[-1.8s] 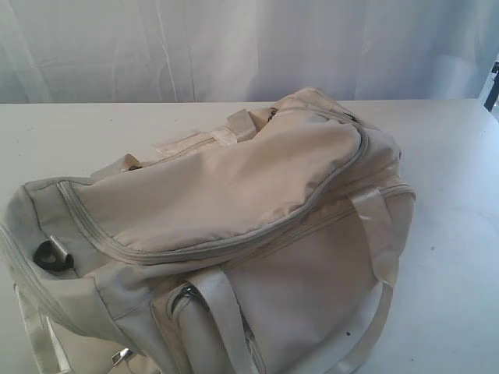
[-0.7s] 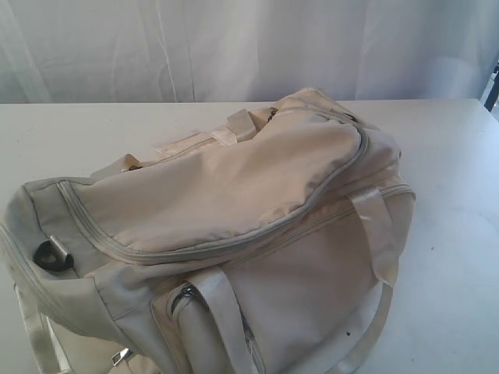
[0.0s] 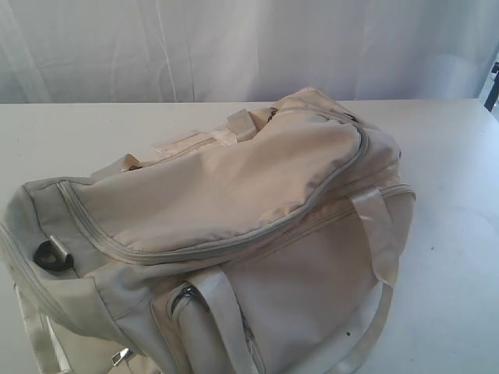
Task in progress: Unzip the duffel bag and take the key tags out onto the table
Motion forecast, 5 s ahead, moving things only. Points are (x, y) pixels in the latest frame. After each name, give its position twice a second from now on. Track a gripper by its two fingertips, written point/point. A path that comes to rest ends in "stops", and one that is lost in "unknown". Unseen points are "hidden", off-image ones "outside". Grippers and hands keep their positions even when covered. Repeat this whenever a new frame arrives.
beige duffel bag: (218, 245) (218, 245) (218, 245) (218, 245) (220, 245) (224, 244) (228, 242) (234, 243) (241, 245) stops
robot's left gripper: outside outside (39, 181)/(41, 181) outside/(8, 214) outside/(46, 263) (37, 239)/(45, 237) (59, 192)/(67, 190) (76, 158)/(83, 157) (78, 160)/(84, 160) (68, 154)/(93, 153) (104, 59)/(139, 49)
robot's right gripper: outside outside (413, 78)/(413, 78) (315, 137)/(347, 137) (328, 141)/(350, 140) (348, 151)/(351, 151) (358, 156)/(361, 155) (381, 179)/(385, 179) (396, 200)/(400, 200) (384, 190)/(406, 188) (370, 151)/(415, 147)

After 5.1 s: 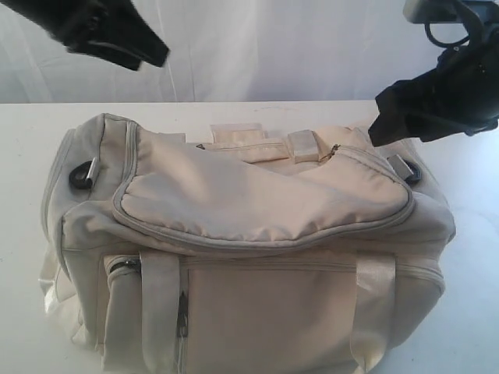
robot's left gripper: (149, 73)/(180, 61) (284, 133)/(314, 127) (288, 150)/(316, 144) (304, 163)/(325, 159) (315, 139)/(317, 138) (306, 112)/(308, 112) stops
robot's right gripper: (370, 139)/(415, 136) (381, 156)/(427, 150) (383, 156)/(429, 149) (383, 156)/(429, 149) (372, 131)/(411, 115) (335, 119)/(367, 102) (309, 112)/(336, 100) (306, 125)/(331, 115) (318, 123)/(324, 121) (321, 105)/(323, 104) (345, 89)/(346, 89)

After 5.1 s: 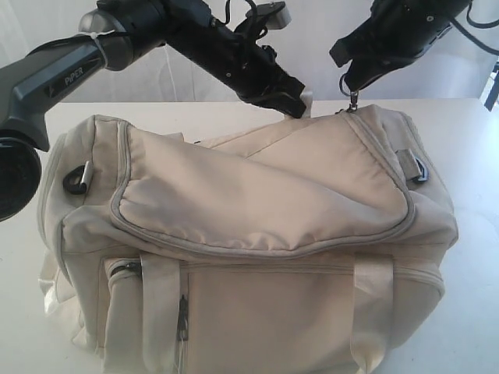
robot's right gripper: (348, 88)/(349, 87) (366, 87)/(367, 87) (390, 113)/(391, 112) (444, 144)/(446, 144) (472, 197)/(473, 196) (431, 272)/(432, 271) (395, 304)/(396, 304) (369, 311)/(370, 311) (292, 339)/(293, 338) (210, 349)/(211, 348) (136, 362)/(138, 361)

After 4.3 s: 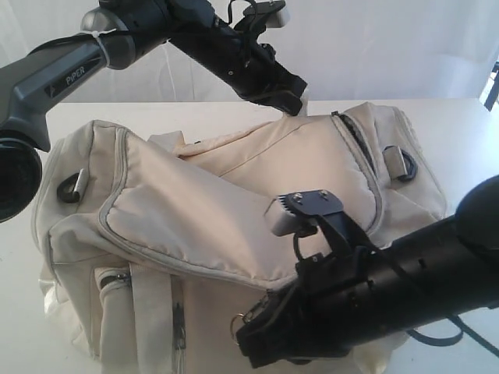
robot's left gripper: (298, 107)/(301, 107) (298, 107)/(300, 107) (293, 111)/(301, 112) (228, 61)/(258, 63) (132, 66)/(160, 67) (85, 269)/(100, 293) (127, 294)/(137, 346) (151, 313)/(167, 352) (177, 301)/(197, 337) (193, 305)/(211, 332) (202, 301)/(209, 308)
robot's right gripper: (241, 352)/(242, 352) (165, 357)/(166, 356) outside/(138, 370) (186, 312)/(232, 267) (254, 265)/(290, 207) (254, 242)/(291, 185) (248, 240)/(284, 185) (242, 222)/(280, 169) (242, 222)/(280, 169) (241, 217)/(279, 164) (255, 234)/(287, 175)

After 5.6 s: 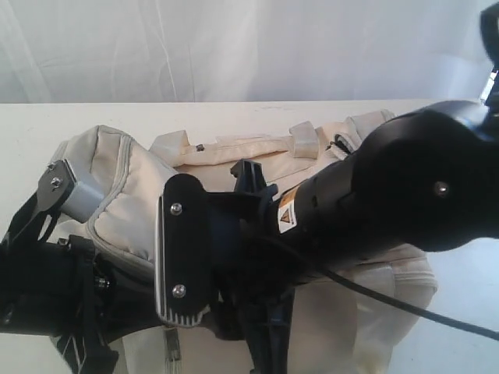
robot's left gripper: (172, 299)/(180, 307) (170, 293)/(178, 301) (157, 286)/(180, 312) (151, 284)/(175, 302) (163, 269)/(180, 281) (156, 310)/(166, 318) (65, 293)/(77, 301) (19, 230)/(23, 233) (38, 198)/(43, 200) (66, 214)/(70, 217) (51, 197)/(54, 199)
robot's right gripper: (203, 327)/(202, 255) (200, 271)/(200, 266) (188, 248)/(189, 243) (188, 248)/(189, 243) (188, 248)/(189, 243) (191, 254)/(191, 249) (191, 258)/(192, 253) (194, 262)/(195, 257) (199, 269)/(200, 265) (199, 277)/(202, 259) (139, 253)/(155, 198)

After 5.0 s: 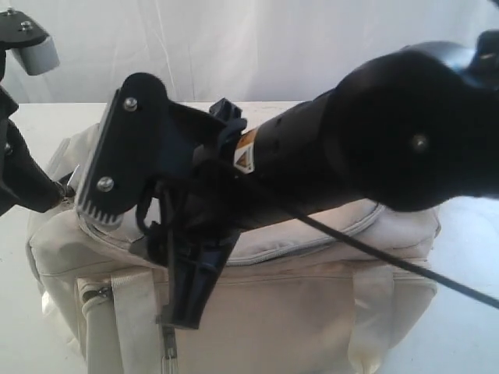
robot's left gripper: (51, 197)/(54, 199) (55, 169)/(58, 172) (106, 125)/(109, 127) (123, 103)/(130, 107) (91, 67)/(117, 81) (27, 186)/(29, 188) (14, 317)/(16, 320) (16, 309)/(19, 312) (79, 251)/(81, 253) (188, 146)/(190, 147) (159, 111)/(162, 112)
robot's right gripper: (139, 253)/(155, 198) (124, 262)/(125, 257) (128, 267)/(129, 262) (129, 266)/(130, 261) (127, 279)/(135, 255) (193, 257)/(220, 198) (194, 278)/(213, 232) (202, 261)/(206, 251) (220, 144)/(221, 142) (202, 77)/(203, 75) (242, 48)/(269, 25)

